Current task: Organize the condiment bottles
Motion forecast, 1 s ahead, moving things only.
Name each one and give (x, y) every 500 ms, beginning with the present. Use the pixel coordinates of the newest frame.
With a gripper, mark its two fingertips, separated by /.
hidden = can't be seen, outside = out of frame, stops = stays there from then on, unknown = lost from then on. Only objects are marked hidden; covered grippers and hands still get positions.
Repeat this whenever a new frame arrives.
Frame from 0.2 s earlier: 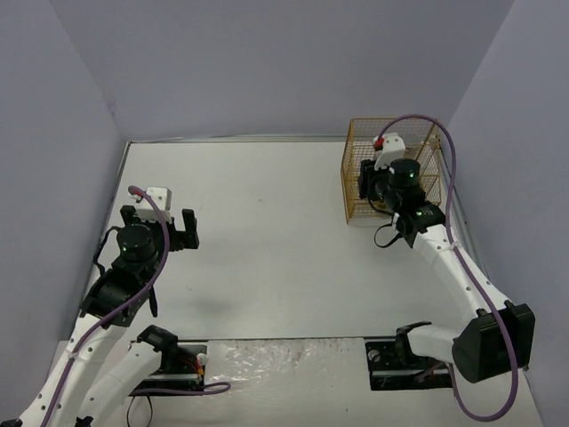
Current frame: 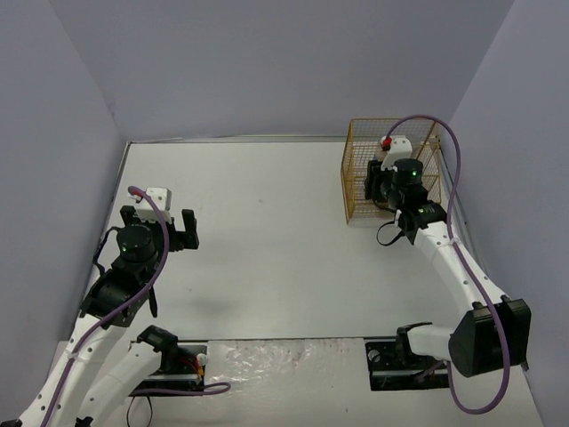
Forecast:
right gripper: (371, 178)/(391, 180) (368, 183)/(387, 185) (362, 188)/(387, 189)

